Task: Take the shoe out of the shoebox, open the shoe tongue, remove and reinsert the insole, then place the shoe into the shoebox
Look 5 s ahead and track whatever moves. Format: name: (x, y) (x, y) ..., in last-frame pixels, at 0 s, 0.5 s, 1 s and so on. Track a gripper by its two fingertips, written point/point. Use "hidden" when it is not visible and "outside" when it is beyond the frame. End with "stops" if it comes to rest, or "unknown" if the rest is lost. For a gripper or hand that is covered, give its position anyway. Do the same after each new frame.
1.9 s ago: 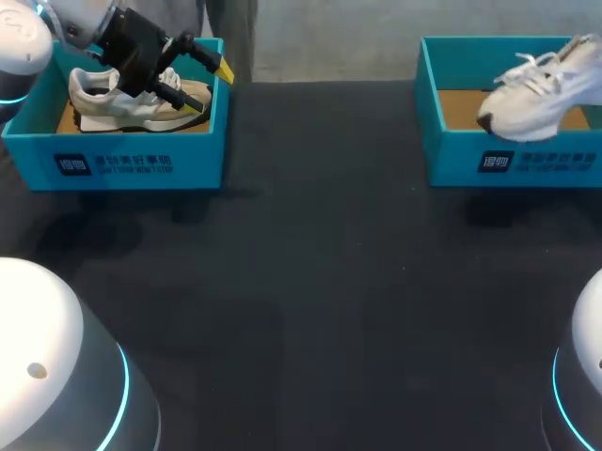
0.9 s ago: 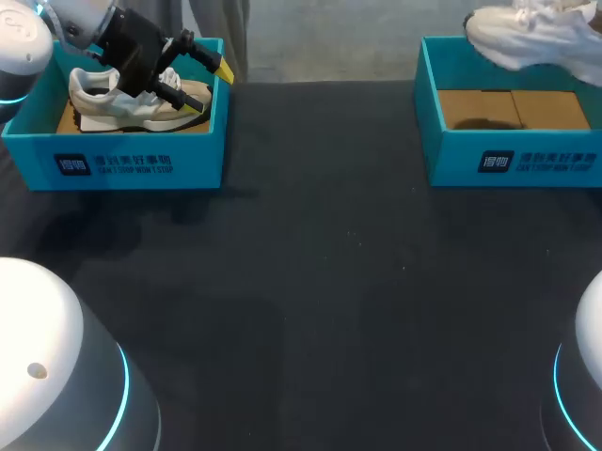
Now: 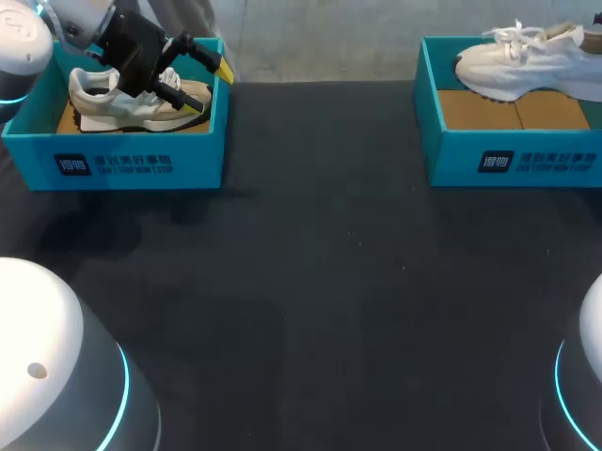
white sneaker: (534, 66) (538, 54) (533, 69) (529, 84) (527, 92) (527, 99) (528, 107) (530, 115) (531, 121) (531, 126) (532, 128)

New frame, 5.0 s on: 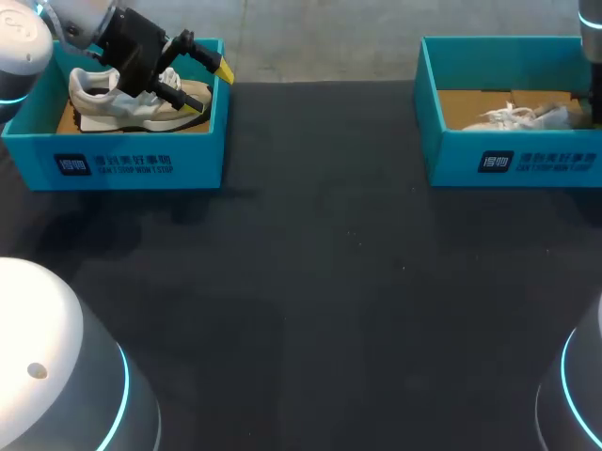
robot's left gripper: (230, 80)/(203, 107) (230, 80)/(203, 107) (230, 80)/(203, 107) (230, 80)/(203, 107) (230, 80)/(203, 107) (230, 80)/(203, 107) (199, 73)/(169, 96) (153, 58)/(118, 78) (118, 56)/(78, 68) (109, 54)/(67, 63) (105, 54)/(64, 63)
robot's right gripper: outside (589, 119)/outside (590, 77)/outside (589, 69)/outside (585, 86)/outside stops

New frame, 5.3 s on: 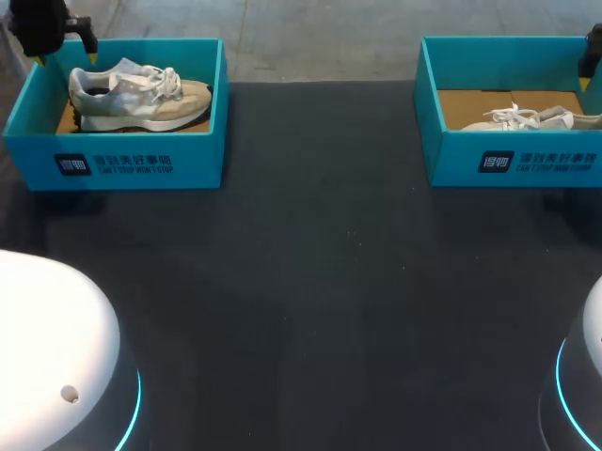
beige and white sneaker: (139, 100) (139, 100) (139, 100) (139, 100) (139, 100) (139, 100) (131, 83) (118, 46) (110, 28) (104, 15) (112, 23)
robot's left gripper: (89, 59)/(45, 61) (88, 70)/(50, 70) (81, 74)/(50, 73) (85, 80)/(58, 79) (89, 93)/(63, 91) (82, 98)/(67, 97) (73, 91)/(67, 90) (58, 55)/(52, 54) (43, 24)/(36, 23) (39, 19)/(33, 19) (39, 20)/(33, 19)

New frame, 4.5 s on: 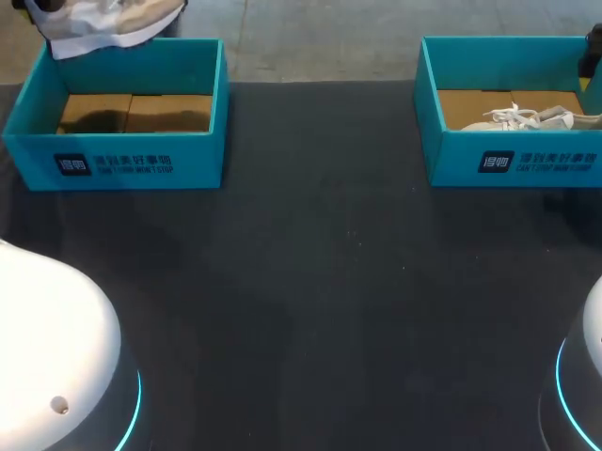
beige and white sneaker: (104, 15) (112, 23) (120, 30) (132, 41) (165, 64) (201, 88) (245, 119) (280, 167) (299, 187) (307, 221) (312, 254)
robot's left gripper: (39, 19)/(33, 19) (39, 20)/(33, 19) (42, 28)/(35, 27) (53, 49)/(46, 49) (83, 73)/(75, 73) (111, 92)/(102, 92) (151, 125)/(143, 124) (184, 170)/(175, 169) (202, 189)/(193, 187) (217, 221)/(209, 220) (224, 249)/(217, 248)

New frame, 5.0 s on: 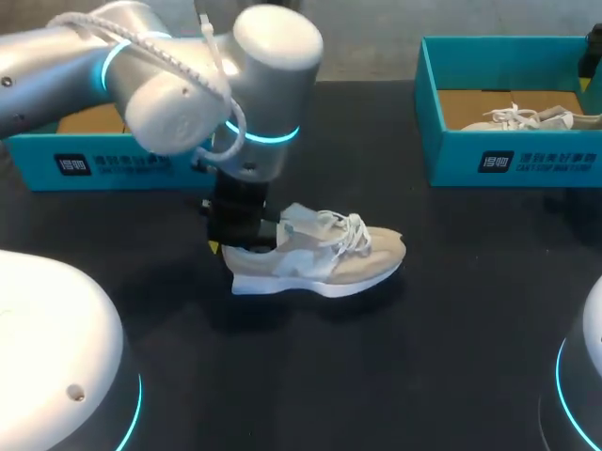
beige and white sneaker: (312, 254) (315, 262) (317, 271) stops
robot's left gripper: (224, 249)/(217, 248) (234, 260)/(227, 259) (252, 267)/(225, 263) (266, 241)/(215, 247) (242, 223)/(191, 242) (238, 223)/(188, 245) (238, 223)/(188, 246) (217, 200)/(176, 235) (196, 191)/(167, 228) (188, 198)/(168, 239) (189, 207)/(173, 247)

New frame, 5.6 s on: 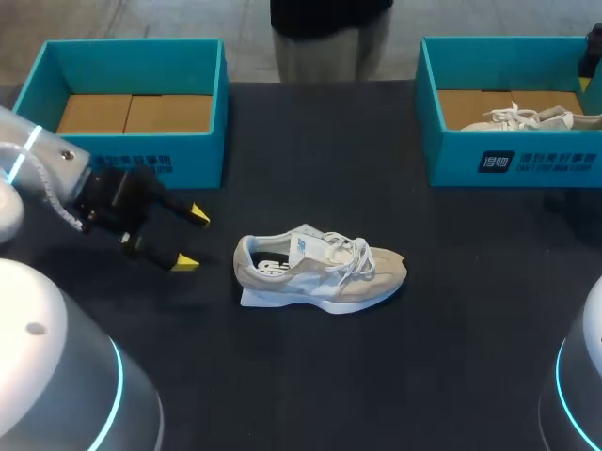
robot's left gripper: (206, 225)/(196, 264) (206, 241)/(197, 278) (203, 245)/(196, 282) (203, 245)/(196, 282) (209, 243)/(202, 281) (229, 244)/(223, 282) (250, 251)/(245, 289) (262, 256)/(257, 293) (266, 258)/(262, 290) stops

